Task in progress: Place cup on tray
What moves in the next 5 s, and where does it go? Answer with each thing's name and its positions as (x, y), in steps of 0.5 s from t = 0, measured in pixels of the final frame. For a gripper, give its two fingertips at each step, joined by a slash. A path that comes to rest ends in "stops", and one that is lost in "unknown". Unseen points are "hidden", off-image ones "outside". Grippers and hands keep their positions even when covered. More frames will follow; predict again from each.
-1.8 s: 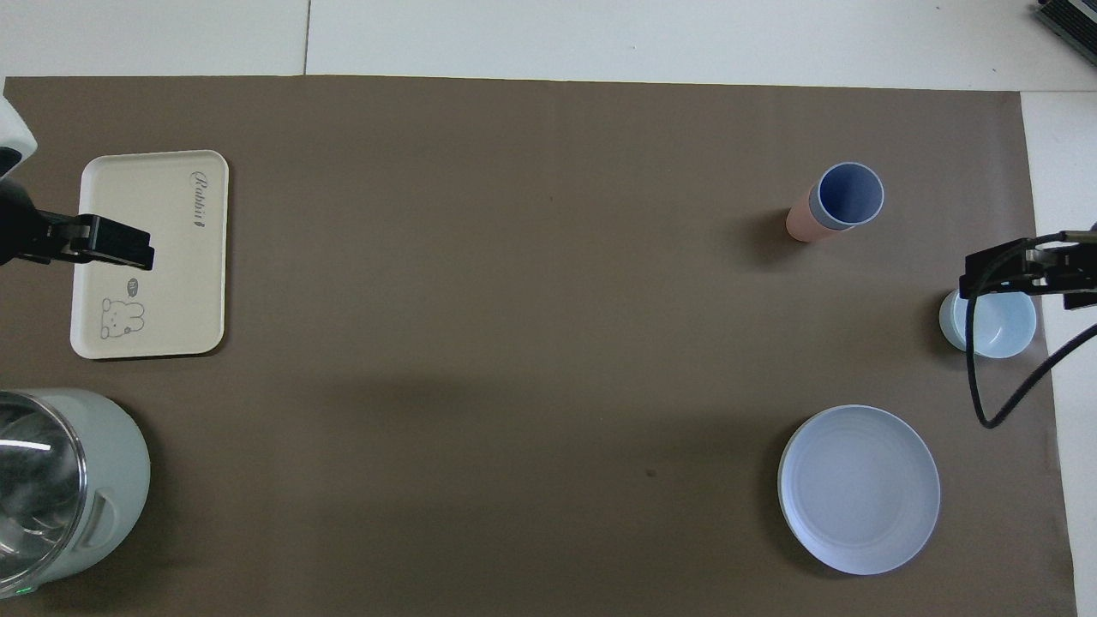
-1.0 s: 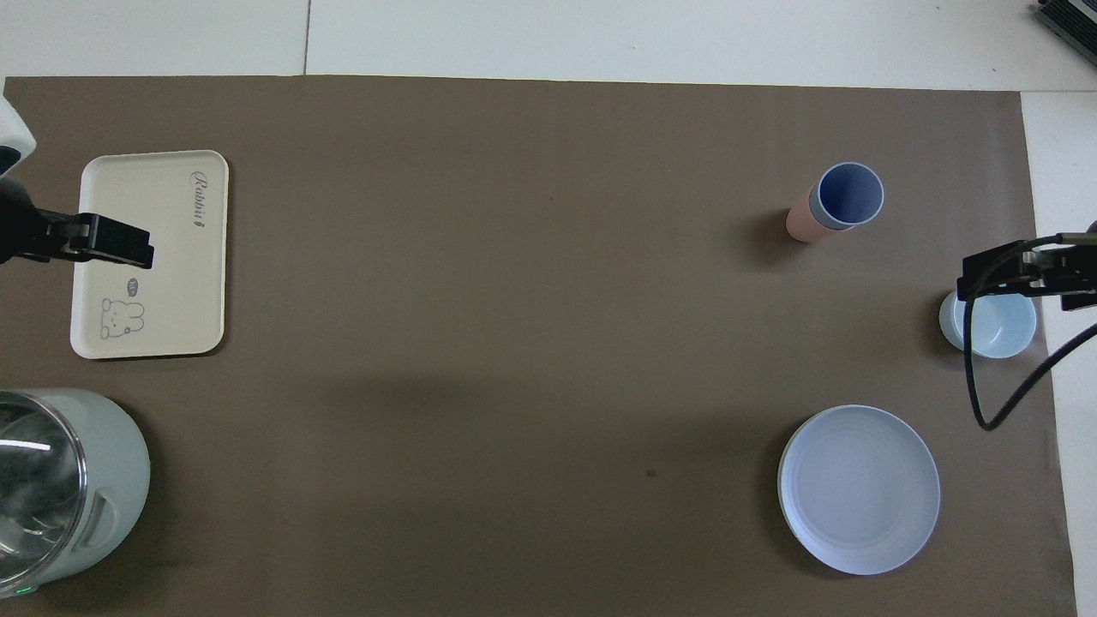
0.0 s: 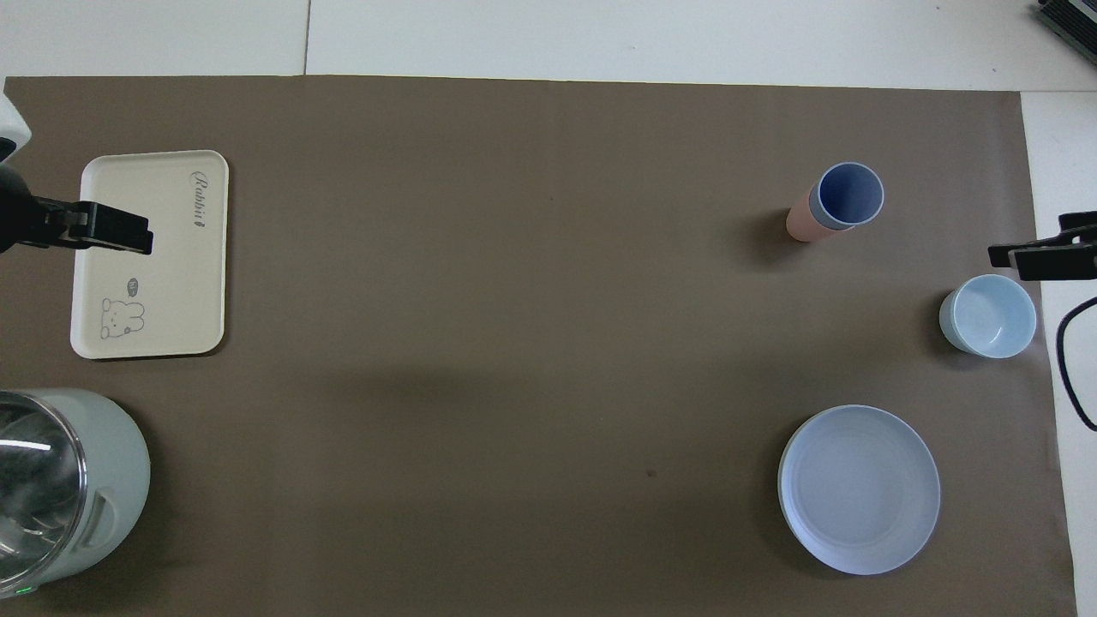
blue cup: (836, 202) (836, 202) (836, 202) (836, 202) (836, 202) (835, 201) (833, 199) (833, 171) (765, 159) (669, 170) (630, 176)
pink cup: (818, 214) (818, 214) (818, 214) (818, 214) (818, 214) (817, 213) (814, 212) (819, 186) (759, 176) (671, 185) (639, 189)
robot's left gripper: (142, 241)/(44, 235) (144, 244)/(47, 239) (147, 244)/(51, 239) (199, 244)/(105, 239) (204, 246)/(110, 241) (193, 245)/(99, 241) (193, 245)/(99, 241) (218, 238)/(128, 236) (373, 169)/(313, 201) (529, 119)/(476, 166) (606, 148)/(548, 186)
robot's right gripper: (1065, 225)/(997, 254) (965, 197)/(926, 240) (901, 201)/(873, 244) (862, 196)/(836, 242) (840, 192)/(812, 238) (835, 185)/(805, 230) (823, 186)/(796, 224) (824, 171)/(798, 212) (765, 154)/(737, 205) (670, 172)/(636, 228) (649, 167)/(615, 226)

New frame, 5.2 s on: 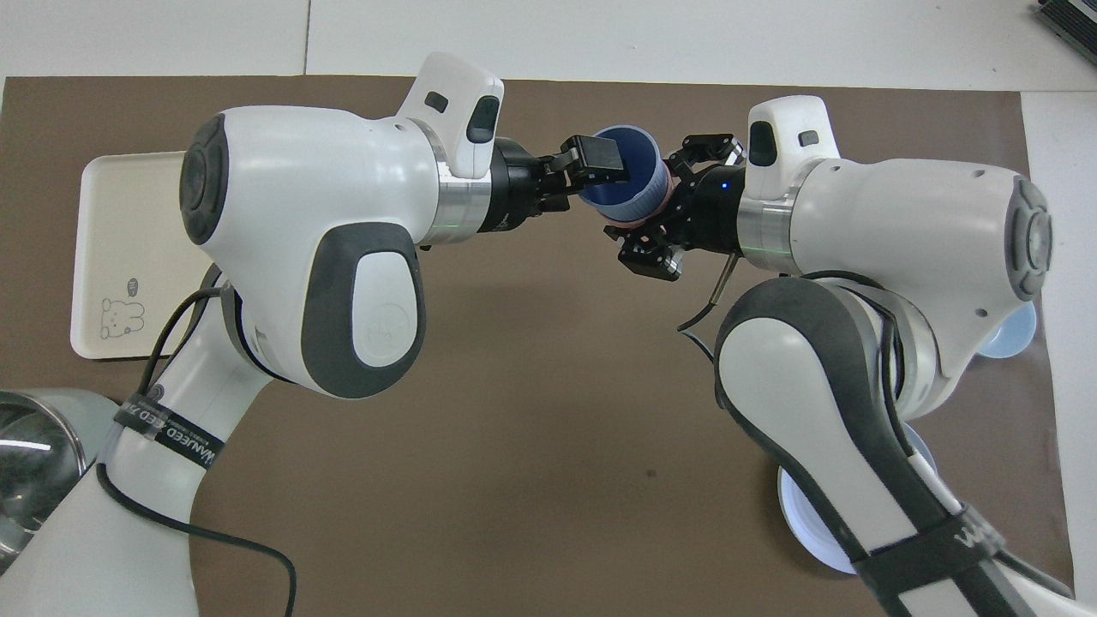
blue cup: (626, 175) (622, 174) (598, 160) (355, 98) (164, 129) (100, 223) (125, 243) stops
pink cup: (638, 189) (638, 190) (640, 190) (698, 163) (796, 143) (840, 185) (824, 203) (816, 211) stops
robot's left gripper: (621, 167)/(565, 195) (592, 185)/(585, 188) (559, 164)/(554, 166) (302, 80)/(297, 82) (94, 134)/(89, 135) (62, 220)/(57, 220) (91, 237)/(84, 238) (96, 208)/(49, 209) (182, 233)/(123, 228) (118, 291)/(46, 284) (115, 304)/(46, 300)
robot's right gripper: (647, 168)/(612, 227) (646, 170)/(612, 229) (650, 168)/(614, 226) (695, 143)/(653, 195) (818, 118)/(781, 152) (838, 162)/(812, 198) (823, 176)/(797, 217) (814, 184)/(789, 226) (820, 183)/(791, 231) (852, 156)/(820, 209) (899, 144)/(861, 193)

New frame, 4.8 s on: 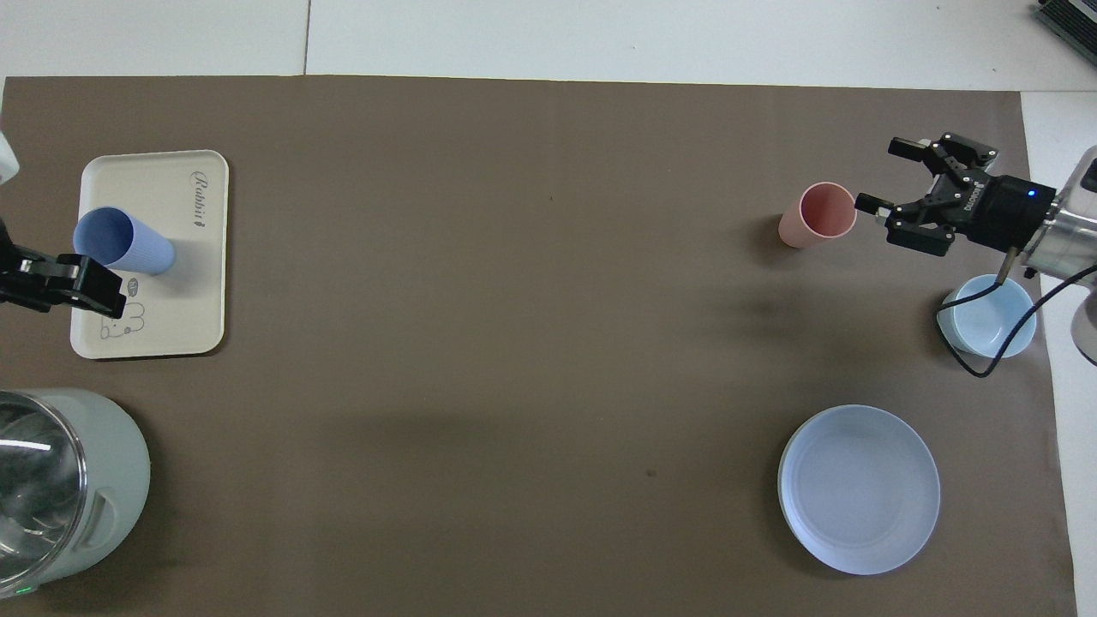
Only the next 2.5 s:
robot's left gripper: (114, 305)/(45, 300) (116, 289)/(47, 284) (115, 235)/(46, 231) (153, 253)/(88, 249) (147, 258)/(60, 252) (145, 280)/(49, 274)
robot's right gripper: (887, 145)/(854, 197) (870, 151)/(820, 193) (919, 207)/(844, 223) (1035, 285)/(940, 277) (1065, 306)/(963, 298) (1072, 306)/(971, 300)

